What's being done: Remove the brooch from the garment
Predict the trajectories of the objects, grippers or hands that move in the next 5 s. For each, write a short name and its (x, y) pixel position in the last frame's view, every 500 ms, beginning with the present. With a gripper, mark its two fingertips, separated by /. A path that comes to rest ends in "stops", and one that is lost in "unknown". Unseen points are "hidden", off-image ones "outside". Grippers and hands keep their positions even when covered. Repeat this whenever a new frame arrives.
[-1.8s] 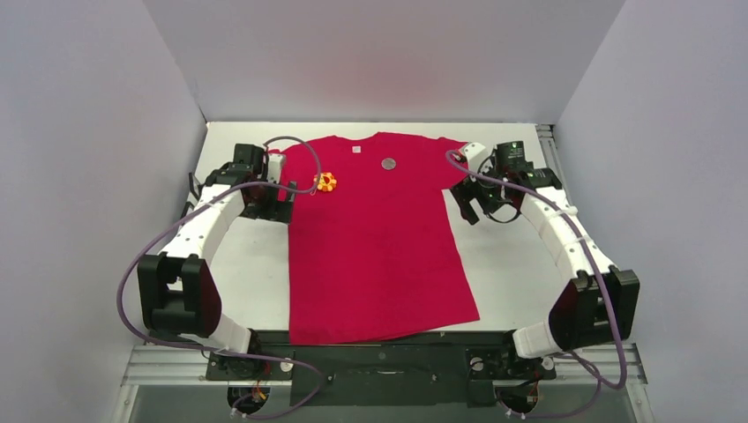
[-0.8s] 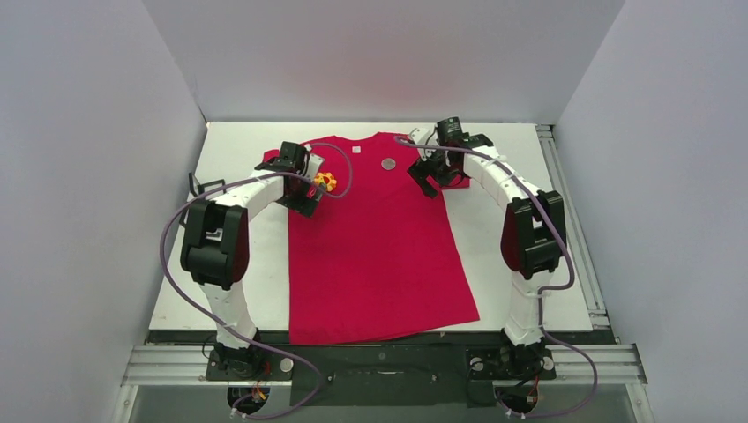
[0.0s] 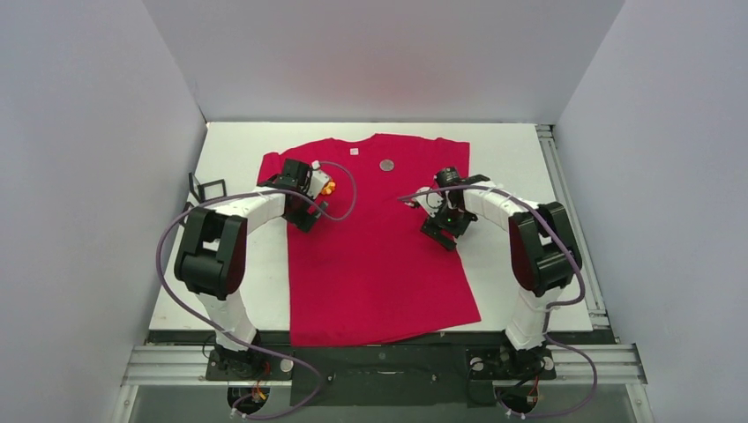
orange and yellow flower brooch: (325, 186) hidden (312, 217) (312, 217) (313, 218) (333, 224) (350, 229) stops
red T-shirt: (374, 240) (373, 248) (373, 251) (373, 251) (373, 252) (383, 258) (390, 262) stops
round silver badge: (387, 165) (375, 178) (369, 182) (369, 182) (372, 184) (400, 204) (421, 219) (421, 219) hidden hidden hidden
robot's left gripper: (281, 210)/(305, 228) (288, 235)/(308, 258) (267, 219)/(294, 233) (255, 214)/(284, 224) (253, 219)/(283, 228) (256, 216)/(285, 226) (308, 218)/(329, 235) (336, 227)/(350, 234) (350, 230)/(351, 230) (351, 225)/(351, 225) (325, 215)/(337, 207)
robot's right gripper: (447, 250)/(459, 231) (459, 289)/(468, 267) (435, 215)/(449, 196) (409, 197)/(422, 181) (423, 221)/(432, 203) (449, 263)/(455, 245) (448, 260)/(459, 245) (442, 233)/(456, 219) (422, 229)/(436, 212) (385, 234)/(397, 218) (356, 233)/(367, 216)

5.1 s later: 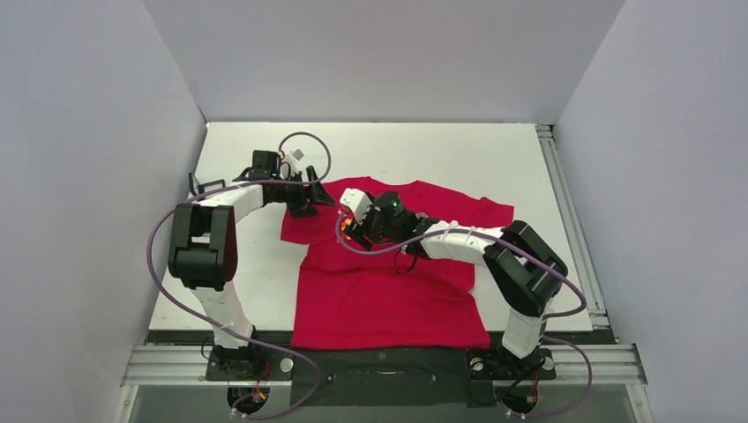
orange and yellow flower brooch: (353, 229) (353, 228) hidden (354, 216) (356, 214) (355, 215) hidden (359, 229) (355, 229) stops
robot's left gripper: (320, 213)/(335, 204) (311, 209)/(330, 200) (306, 210)/(325, 201) (298, 208)/(319, 205) (314, 197)/(326, 217) (347, 203)/(346, 219) (355, 212)/(354, 216) (353, 226)/(353, 226) (348, 229)/(348, 229) stops
robot's right gripper: (353, 235)/(363, 218) (342, 234)/(352, 217) (350, 231)/(353, 227) (355, 222)/(355, 222) (358, 216)/(358, 216) (360, 220)/(360, 220) (362, 219)/(362, 219) (373, 214)/(381, 210) (378, 210)/(389, 206) (362, 215)/(372, 212) (353, 221)/(363, 220)

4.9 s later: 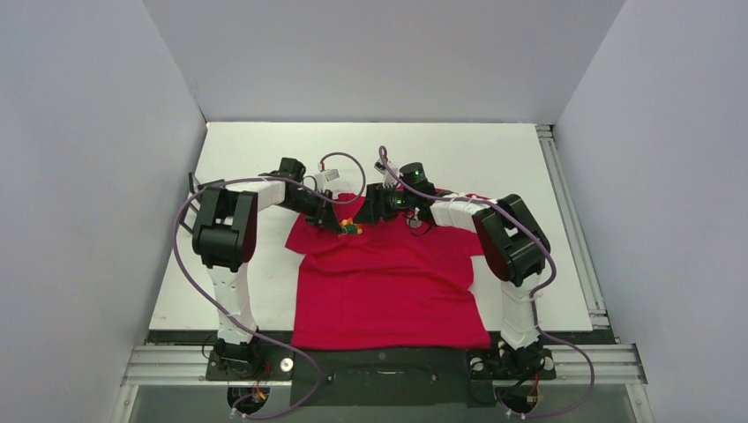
orange and yellow flower brooch: (351, 227) (352, 225) (354, 218) (356, 216) (357, 215) (357, 216) (357, 217) (353, 214) stops
robot's left gripper: (342, 232)/(342, 232) (345, 228)/(345, 228) (350, 210)/(350, 210) (357, 203)/(357, 203) (358, 204)/(358, 204) (359, 204)/(359, 204) (341, 201)/(347, 198) (331, 213)/(340, 205) (343, 214)/(346, 206) (346, 207)/(346, 207) (348, 202)/(348, 202)
robot's right gripper: (353, 221)/(363, 220) (353, 223)/(357, 223) (355, 227)/(355, 227) (356, 226)/(356, 226) (364, 223)/(373, 218) (357, 216)/(362, 213) (360, 218)/(360, 218) (354, 217)/(354, 217) (349, 215)/(349, 215) (348, 220)/(355, 218) (346, 208)/(357, 204)

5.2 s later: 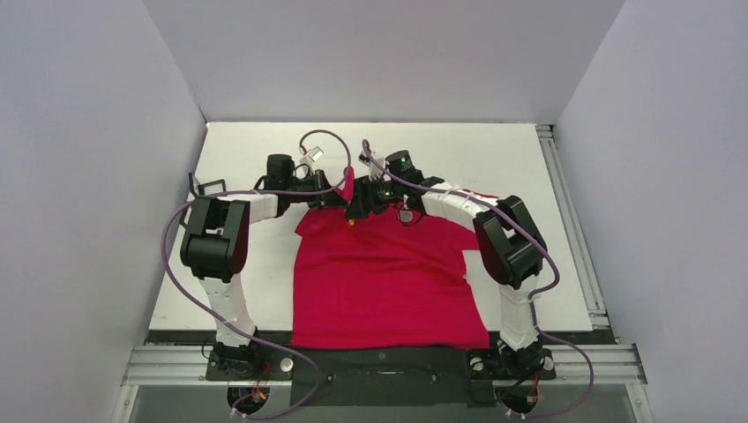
robot's left gripper: (348, 204)/(348, 204) (349, 206)/(352, 206) (332, 201)/(339, 198) (337, 222)/(338, 222) (348, 227)/(348, 227) (323, 217)/(328, 215) (335, 208)/(339, 207) (341, 211)/(343, 210) (349, 213)/(349, 213) (354, 212)/(354, 212) (356, 213)/(356, 213)

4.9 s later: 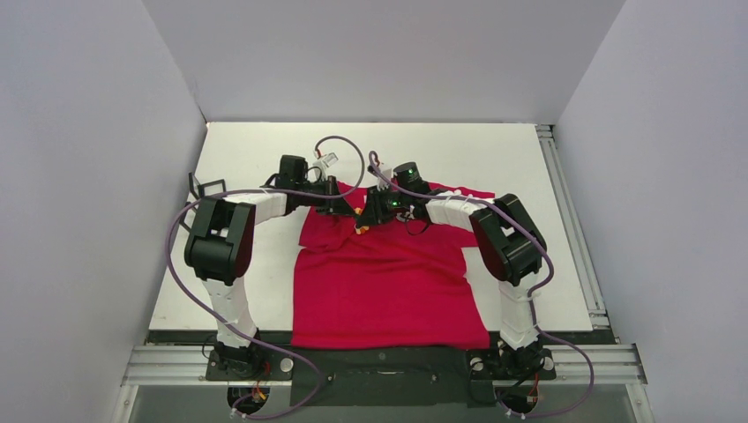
robot's left gripper: (356, 213)/(356, 213) (356, 211)/(356, 211) (358, 211)/(358, 211) (339, 204)/(346, 199) (344, 210)/(347, 209) (339, 218)/(346, 217) (345, 208)/(351, 209) stops

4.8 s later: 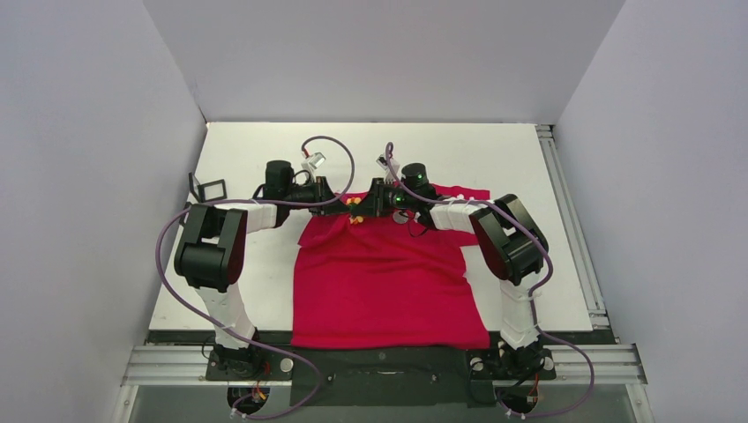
robot's left gripper: (349, 209)/(351, 209) (343, 205)/(346, 205) (347, 205)/(347, 205) (349, 205)/(349, 205) (334, 208)/(339, 209) (339, 206)/(345, 210) (346, 207)/(348, 209) (346, 199)/(348, 200) stops

